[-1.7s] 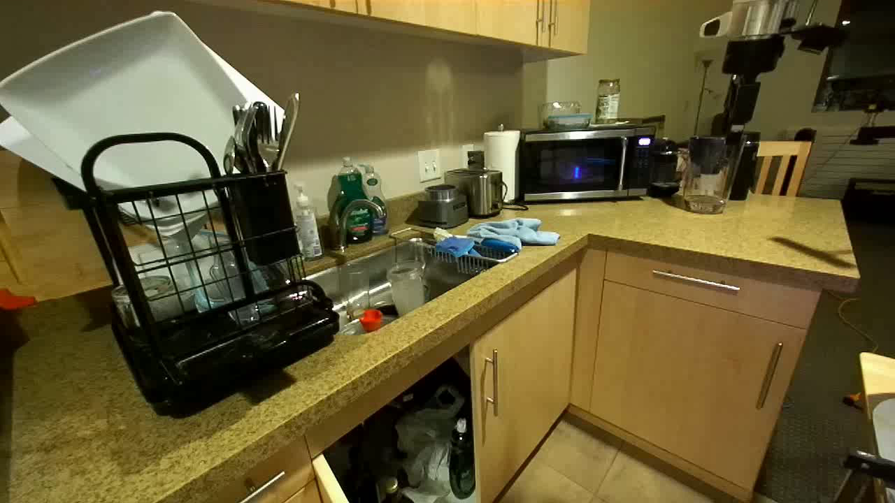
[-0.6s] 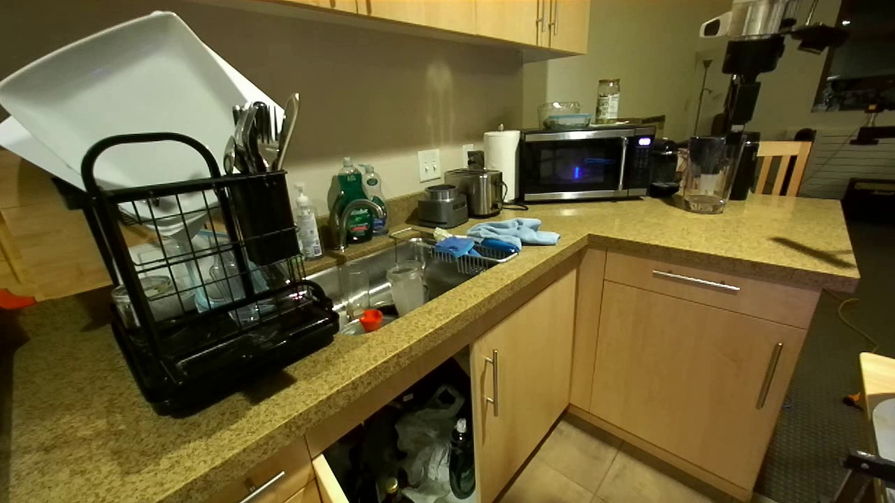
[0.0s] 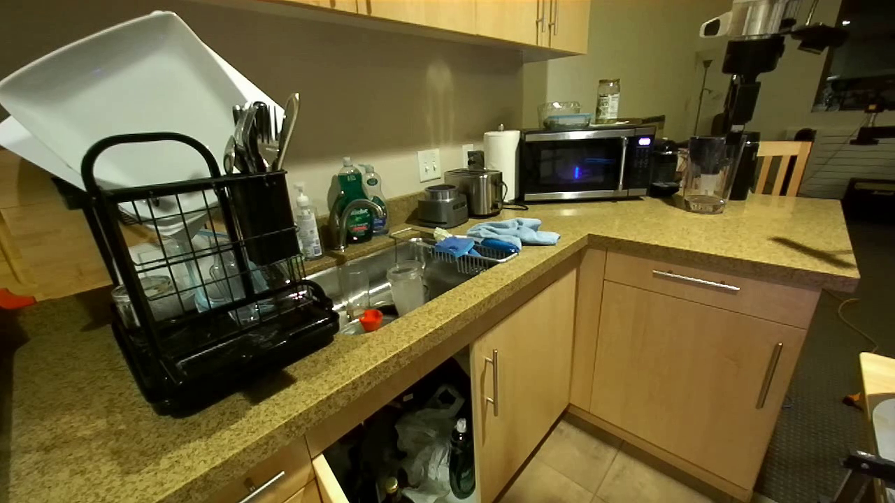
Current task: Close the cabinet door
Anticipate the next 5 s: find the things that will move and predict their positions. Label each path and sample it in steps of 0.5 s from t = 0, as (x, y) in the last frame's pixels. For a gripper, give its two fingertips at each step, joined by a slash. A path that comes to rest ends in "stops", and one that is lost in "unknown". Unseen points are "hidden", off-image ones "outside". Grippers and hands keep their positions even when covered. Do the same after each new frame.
gripper: (729, 134)/(732, 145) (729, 134)/(732, 145) (729, 134)/(732, 145) (723, 139)/(726, 151) (685, 176)/(687, 190) (652, 222)/(652, 238) (630, 265)/(628, 288) (615, 300)/(610, 329) (594, 334)/(586, 368) (571, 374)/(562, 418) (555, 415)/(546, 474)

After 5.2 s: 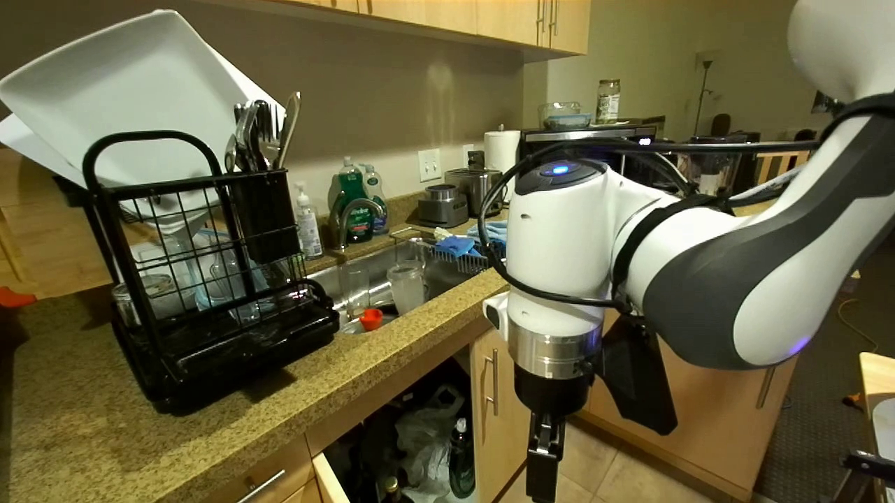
gripper: (551, 431)/(542, 495) (545, 455)/outside (547, 490)/outside (543, 495)/outside (543, 495)/outside outside outside outside outside outside outside

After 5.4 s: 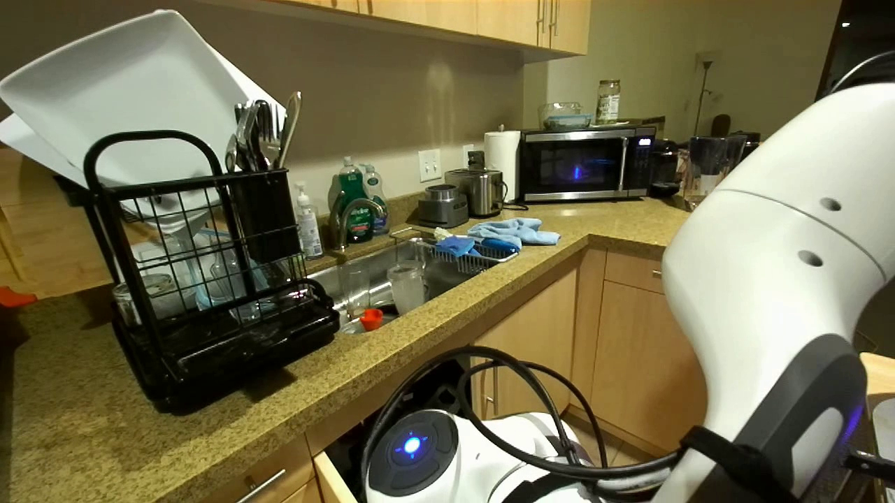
light wooden cabinet door: (334, 486) (339, 488) (345, 489) (351, 491) (380, 495) (411, 495) (432, 493) (428, 485) (423, 477) (417, 469) (410, 460)
gripper: outside outside outside outside outside (567, 475)/outside (578, 436)/(553, 486) (564, 406)/(544, 457) (540, 389)/(520, 434) (491, 411)/(472, 454) (474, 428)/(452, 464)

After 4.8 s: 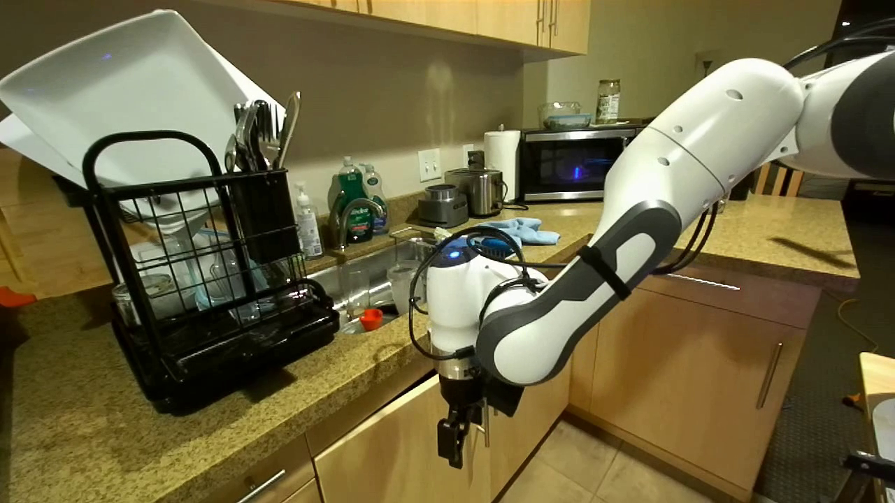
gripper: (477, 423)/(457, 463) (475, 426)/(451, 459) (492, 413)/(466, 447) (517, 408)/(485, 442) (545, 387)/(508, 418) (558, 377)/(521, 410) (559, 378)/(522, 411) (565, 362)/(528, 390) (627, 326)/(591, 347) (661, 286)/(630, 306) (652, 250)/(634, 270)

